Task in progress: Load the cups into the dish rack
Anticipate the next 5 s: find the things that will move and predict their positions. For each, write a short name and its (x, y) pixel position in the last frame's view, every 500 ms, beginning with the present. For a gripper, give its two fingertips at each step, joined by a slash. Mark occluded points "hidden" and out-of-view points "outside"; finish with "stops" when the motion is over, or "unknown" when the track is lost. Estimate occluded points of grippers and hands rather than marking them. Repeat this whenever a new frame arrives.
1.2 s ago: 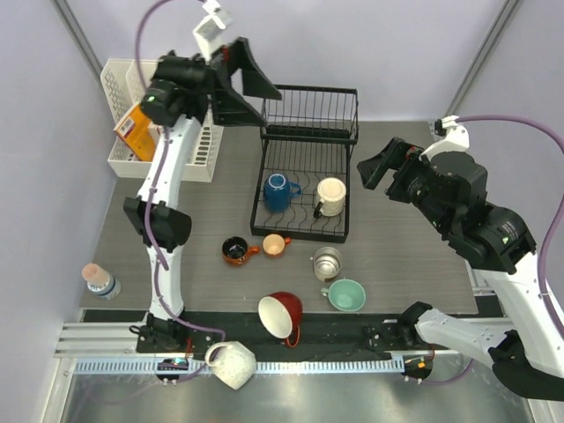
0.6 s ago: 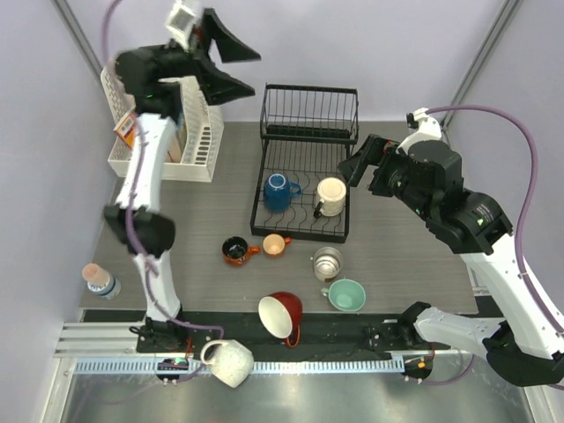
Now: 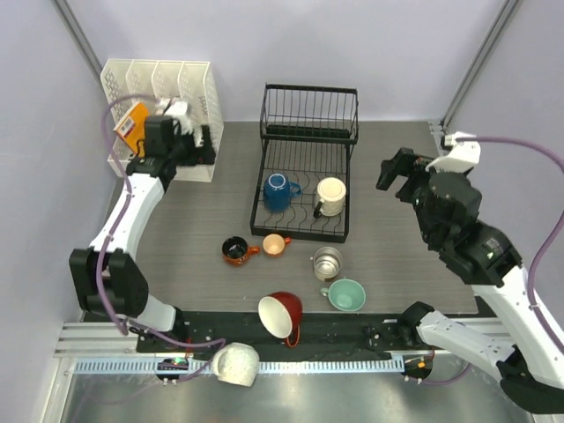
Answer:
white speckled mug: (235, 364) (231, 365) (230, 366) (231, 366) (231, 366) (231, 366) (231, 366) (233, 383) (236, 402) (222, 405) (204, 400)
robot's left gripper: (185, 151)/(215, 150) (167, 201)/(194, 195) (176, 218)/(204, 215) (170, 208)/(199, 204) (171, 207)/(199, 204) (171, 208)/(200, 205) (171, 208)/(200, 205) (169, 226)/(197, 221) (166, 205)/(195, 200) (169, 207)/(197, 202) (171, 207)/(200, 203)
robot's right gripper: (385, 162)/(424, 170) (399, 179)/(435, 191) (392, 207)/(423, 215) (383, 206)/(414, 211) (396, 204)/(425, 213) stops

